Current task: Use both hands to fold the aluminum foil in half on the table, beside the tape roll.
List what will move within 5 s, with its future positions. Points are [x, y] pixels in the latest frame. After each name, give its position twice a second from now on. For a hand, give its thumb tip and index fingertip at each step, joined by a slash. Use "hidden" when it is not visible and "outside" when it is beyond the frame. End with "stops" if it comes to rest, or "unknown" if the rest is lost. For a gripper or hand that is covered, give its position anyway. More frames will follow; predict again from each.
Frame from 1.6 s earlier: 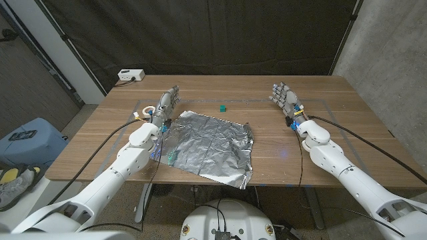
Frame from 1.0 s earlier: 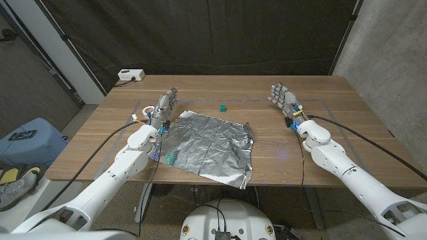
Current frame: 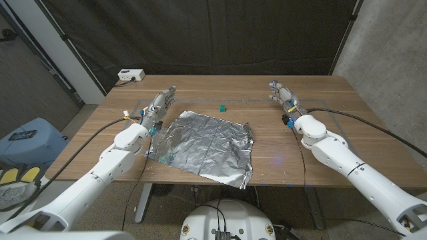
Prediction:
left hand: [175, 100]/[175, 87] [175, 99]/[177, 87] [176, 98]/[178, 87] [177, 99]/[180, 90] [179, 101]/[181, 94] [181, 107]/[182, 98] [181, 115]/[183, 103] [181, 123]/[185, 108] [181, 131]/[187, 117] [181, 137]/[189, 122] [181, 140]/[190, 126]
right hand: [269, 97]/[270, 83] [270, 95]/[268, 81] [272, 94]/[267, 79] [273, 93]/[266, 77] [273, 93]/[266, 78] [274, 93]/[267, 79] [275, 93]/[268, 79] [274, 92]/[265, 79] [271, 91]/[262, 79] [269, 91]/[259, 81] [266, 92]/[256, 84]

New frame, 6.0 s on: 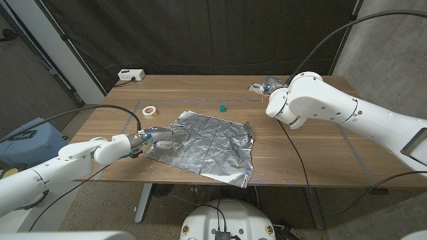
right hand: [258, 94]/[248, 89] [256, 99]/[245, 95] [255, 104]/[244, 102] [255, 109]/[244, 109] [255, 114]/[245, 116] [253, 118]/[244, 120] [250, 120]/[242, 123] [247, 120]/[241, 123] [246, 121]/[241, 122] [247, 123]/[243, 125] [250, 127]/[246, 128]

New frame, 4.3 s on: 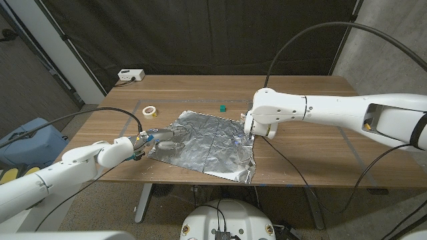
right hand: [246, 122]/[242, 123] [249, 125]/[245, 127] [252, 129]/[248, 130] [252, 131]/[250, 132] [252, 132]/[250, 133] [252, 132]/[251, 133] [252, 129]/[251, 130] [251, 126]/[250, 128] [250, 123]/[250, 124] [249, 119]/[249, 121] [247, 116]/[247, 117]

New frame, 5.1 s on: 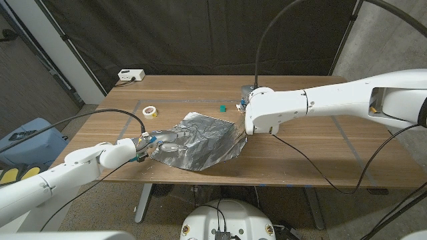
right hand: [246, 115]/[247, 117] [244, 112]/[244, 113] [241, 110]/[242, 111] [237, 108]/[238, 110] [233, 107]/[234, 108] [230, 105]/[231, 106] [225, 106]/[226, 106] [221, 106]/[222, 106] [216, 106]/[217, 106] [211, 107]/[212, 106] [208, 109]/[209, 108]

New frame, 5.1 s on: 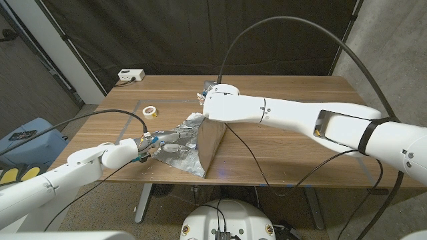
left hand: [190, 149]/[195, 134] [191, 149]/[195, 134] [191, 149]/[195, 134] [191, 149]/[195, 134] [187, 146]/[193, 131] [179, 137]/[186, 120] [174, 132]/[180, 117] [170, 131]/[173, 117] [168, 128]/[169, 116] [173, 124]/[171, 111] [183, 121]/[183, 109]
right hand: [207, 109]/[208, 108] [205, 112]/[205, 109] [203, 111]/[200, 108] [202, 110]/[196, 105] [200, 106]/[190, 101] [201, 104]/[191, 101] [205, 102]/[196, 99] [208, 102]/[199, 98] [211, 101]/[202, 97] [214, 100]/[206, 95] [218, 98]/[210, 93]

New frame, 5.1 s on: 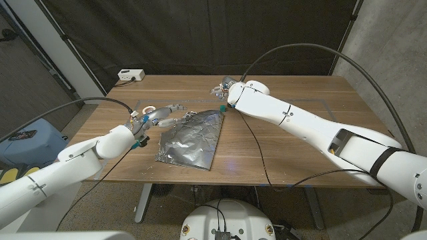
left hand: [186, 120]/[186, 108] [194, 125]/[197, 113] [194, 131]/[199, 119] [191, 136]/[197, 123] [189, 138]/[195, 125] [190, 138]/[196, 126] [191, 138]/[197, 125] stops
right hand: [220, 98]/[211, 93] [223, 97]/[214, 90] [227, 95]/[218, 89] [230, 96]/[222, 89] [233, 96]/[225, 89] [232, 97]/[223, 89] [228, 97]/[219, 89] [224, 98]/[214, 89] [217, 103]/[207, 93] [211, 109]/[200, 99] [208, 111]/[197, 101]

